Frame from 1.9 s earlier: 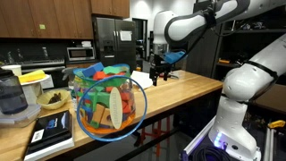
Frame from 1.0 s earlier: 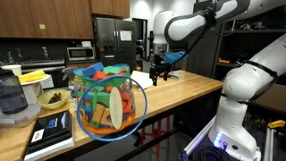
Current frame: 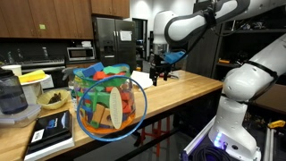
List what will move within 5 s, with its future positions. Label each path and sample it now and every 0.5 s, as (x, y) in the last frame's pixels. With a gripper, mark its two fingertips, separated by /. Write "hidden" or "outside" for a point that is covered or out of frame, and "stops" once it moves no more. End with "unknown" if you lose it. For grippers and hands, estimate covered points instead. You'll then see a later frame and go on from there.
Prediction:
gripper: (164, 81)/(155, 86) (164, 77)/(155, 82) (162, 66)/(153, 69) (160, 59)/(153, 61) (155, 58)/(148, 59) (152, 59)/(145, 60) (152, 59)/(145, 60) (152, 59)/(145, 60) (150, 61)/(143, 63) (147, 68)/(140, 70) (145, 72)/(138, 75)

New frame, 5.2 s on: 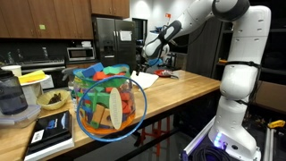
gripper: (144, 73)/(137, 76) (144, 76)/(138, 80) (143, 79)/(137, 83) (143, 80)/(138, 84) (143, 80)/(138, 85) (143, 80)/(138, 85) (141, 81)/(135, 86) (143, 80)/(137, 86) (144, 82)/(139, 88) (143, 85)/(140, 88) (141, 86)/(141, 86)

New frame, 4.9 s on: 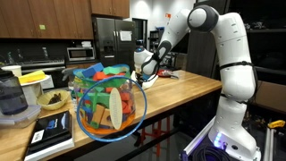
white cloth: (143, 80) (143, 80) (144, 80) (144, 80) (144, 81) (143, 84) (147, 85) (155, 85) (162, 85) stops
gripper: (141, 86)/(141, 86) (142, 85)/(141, 85) (146, 85)/(145, 85) (147, 79)/(147, 79) (147, 79)/(147, 79) (141, 81)/(141, 82) (148, 82)/(147, 83) (164, 81)/(164, 81) (177, 80)/(177, 80) (188, 82)/(188, 82) (185, 85)/(185, 85)

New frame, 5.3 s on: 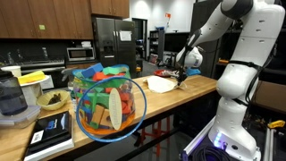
white cloth: (163, 85) (152, 82) (147, 82) (143, 85) (141, 86) (144, 86) (152, 86) (162, 85) (174, 82) (188, 83) (181, 83)
gripper: (179, 85)/(179, 85) (164, 82)/(164, 82) (149, 80)/(149, 80) (136, 85)/(136, 85) (141, 88)/(141, 88) (156, 82)/(155, 83) (169, 83)/(168, 83) (178, 78)/(178, 79) (190, 75)/(190, 75) (204, 77)/(204, 77) (209, 80)/(208, 80)

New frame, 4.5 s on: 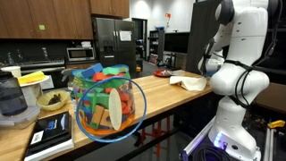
white cloth: (189, 83) (180, 82) (169, 82) (149, 81) (139, 78) (138, 78) (138, 78) (138, 78) (138, 78) (137, 78) (132, 79)
gripper: (205, 78)/(205, 78) (208, 80)/(207, 80) (184, 78)/(184, 78) (164, 75)/(163, 75) (144, 72)/(144, 73) (140, 72)/(140, 72) (140, 72)/(140, 73) (140, 72)/(140, 73) (140, 72)/(140, 73) (140, 72)/(140, 72) (130, 72)/(130, 72)

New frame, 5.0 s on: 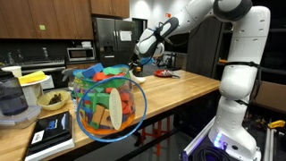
white cloth: (132, 79) (129, 86) (133, 93) (138, 92) (145, 90) (153, 88) (163, 85) (172, 84) (179, 84) (178, 84) (168, 82)
gripper: (130, 72)/(130, 72) (125, 86)/(125, 86) (138, 105)/(138, 105) (149, 102)/(148, 102) (159, 97)/(159, 97) (168, 93)/(168, 93) (179, 89)/(179, 89) (188, 88)/(188, 88) (195, 87)/(195, 87) (195, 86)/(194, 86) (180, 81)/(180, 81)

